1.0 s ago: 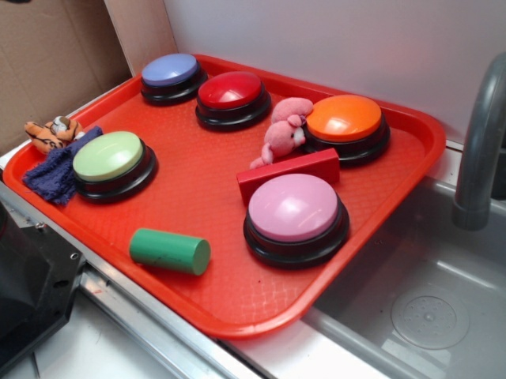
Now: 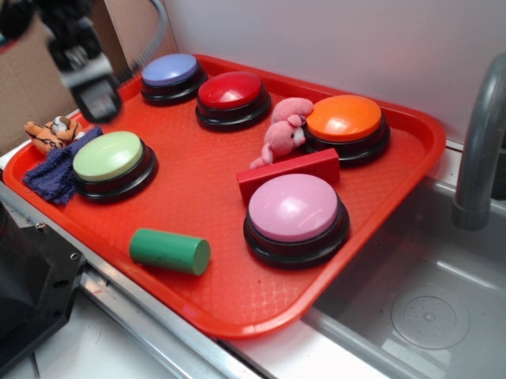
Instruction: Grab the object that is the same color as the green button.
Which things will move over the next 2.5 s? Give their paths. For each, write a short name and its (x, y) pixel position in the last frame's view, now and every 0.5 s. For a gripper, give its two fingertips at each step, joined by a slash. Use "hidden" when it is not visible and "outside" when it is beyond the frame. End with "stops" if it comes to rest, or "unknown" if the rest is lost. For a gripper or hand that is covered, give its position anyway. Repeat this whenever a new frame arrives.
green cylinder block: (170, 252) (170, 252) (170, 252) (167, 243) (164, 235) (149, 219)
robot's right gripper: (107, 78)/(121, 115) (185, 154)/(180, 203) (210, 222)/(195, 273) (211, 233)/(201, 285) (197, 228)/(192, 270) (179, 223)/(182, 257)

